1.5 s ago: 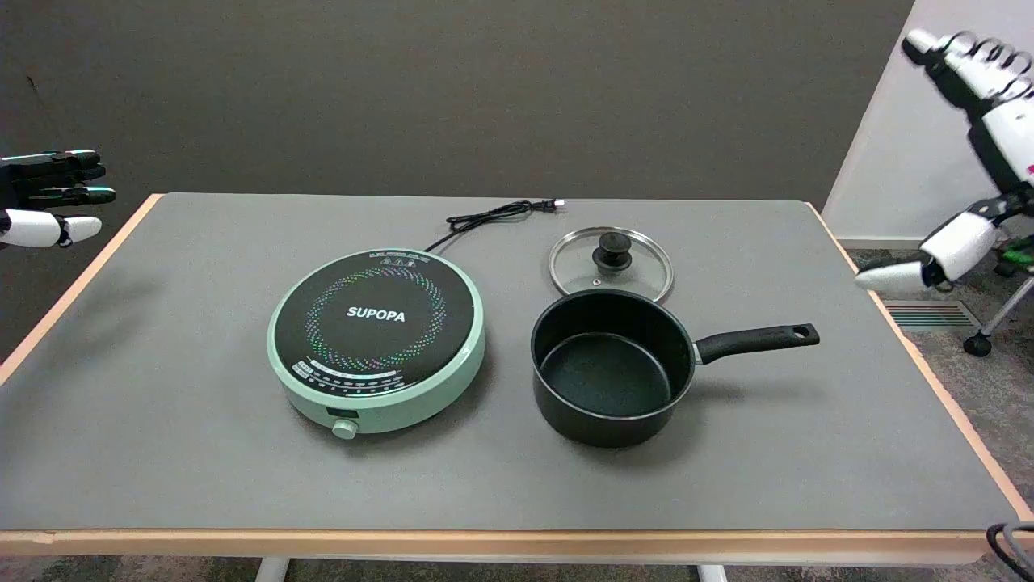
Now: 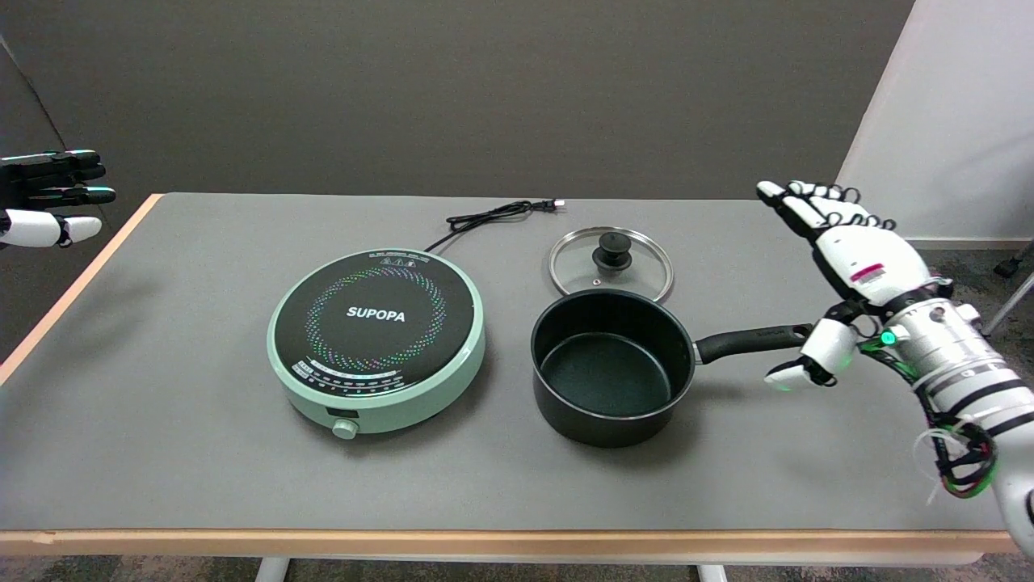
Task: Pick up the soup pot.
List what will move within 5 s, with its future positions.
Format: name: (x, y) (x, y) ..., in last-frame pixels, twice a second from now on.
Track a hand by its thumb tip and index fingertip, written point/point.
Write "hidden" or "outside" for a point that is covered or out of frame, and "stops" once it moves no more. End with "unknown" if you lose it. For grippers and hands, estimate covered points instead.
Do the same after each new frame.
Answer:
right robot hand: (767, 378)/(759, 188) (725, 391)/(708, 200) (708, 403)/(687, 215) (719, 412)/(703, 225) (721, 419)/(703, 231) (714, 416)/(701, 235) (707, 413)/(700, 239) (699, 413)/(694, 244) (689, 413)/(685, 250) (681, 415)/(678, 255) (680, 423)/(681, 262)

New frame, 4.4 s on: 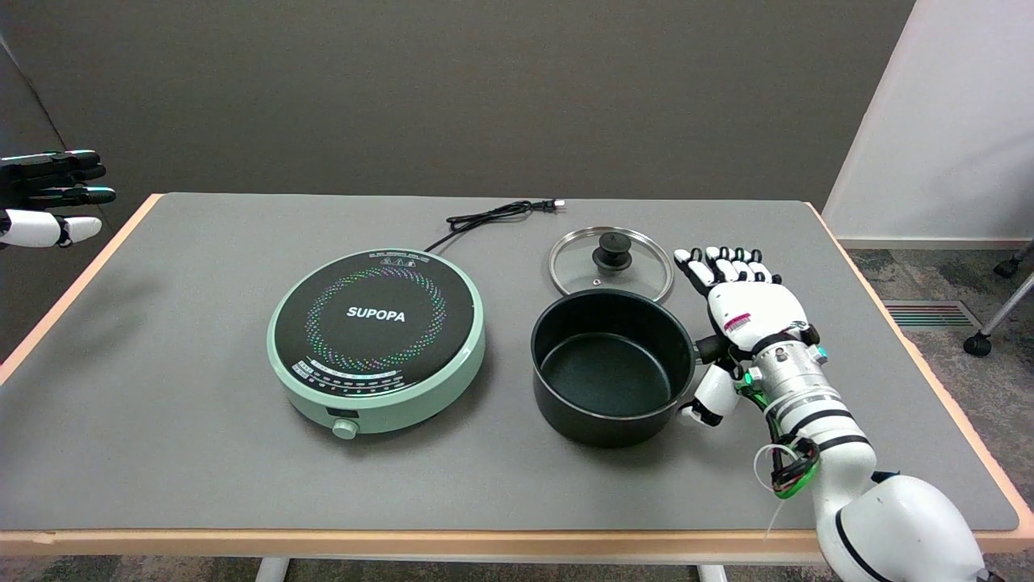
black soup pot with handle: (624, 365) (624, 365) (624, 365) (624, 365) (624, 365) (624, 365) (625, 363) (627, 363) (628, 331) (617, 294) (602, 257)
right robot hand: (682, 414)/(677, 254) (680, 422)/(680, 260) (679, 427)/(683, 270) (685, 415)/(680, 290) (688, 406)/(680, 309) (688, 404)/(688, 325) (689, 403)/(701, 348) (692, 399)/(710, 357) (696, 372)/(710, 343) (691, 329)/(699, 299) (685, 283)/(686, 248)

